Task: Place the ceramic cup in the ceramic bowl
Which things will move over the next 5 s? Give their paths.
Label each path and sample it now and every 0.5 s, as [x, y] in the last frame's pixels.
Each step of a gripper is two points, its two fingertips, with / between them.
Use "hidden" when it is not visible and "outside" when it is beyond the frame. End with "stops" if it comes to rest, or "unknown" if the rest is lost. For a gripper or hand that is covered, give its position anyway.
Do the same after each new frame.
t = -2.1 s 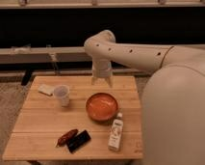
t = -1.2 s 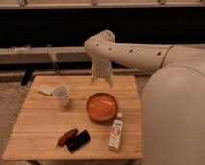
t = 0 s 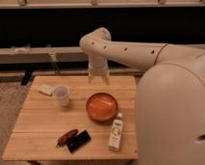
robot's right gripper: [90, 83]/[108, 83] [87, 81]/[105, 82] [83, 80]/[101, 80] [80, 80]/[98, 79] [72, 80]/[90, 78] [66, 81]/[84, 78] [66, 83]/[84, 80] [66, 84]/[83, 81] [66, 85]/[83, 82] [66, 86]/[83, 83] [66, 87]/[82, 84]

